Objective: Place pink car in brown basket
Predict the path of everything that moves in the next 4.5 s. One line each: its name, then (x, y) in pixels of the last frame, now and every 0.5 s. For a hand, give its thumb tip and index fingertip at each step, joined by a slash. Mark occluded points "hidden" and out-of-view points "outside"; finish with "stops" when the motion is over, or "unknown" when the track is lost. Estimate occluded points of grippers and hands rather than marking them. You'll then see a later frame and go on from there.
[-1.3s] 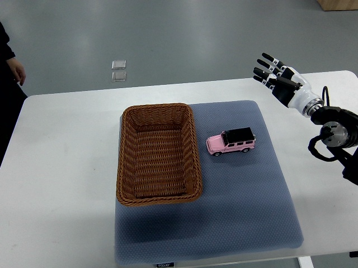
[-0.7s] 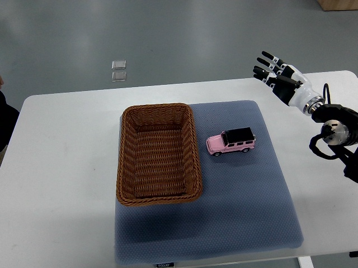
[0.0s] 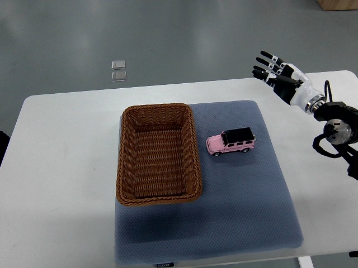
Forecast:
pink toy car with black roof: (231, 141) (231, 141) (231, 141) (231, 141) (231, 141) (231, 142) (226, 120) (174, 122) (155, 144) (157, 151)
white and black robot hand: (254, 71)/(261, 52) (250, 78)/(256, 54) (236, 110)/(227, 72) (238, 128)/(224, 95) (241, 146)/(221, 118) (242, 151)/(224, 129) (237, 128)/(221, 107) (187, 129)/(170, 105) (168, 148)/(148, 128) (174, 153)/(143, 121)

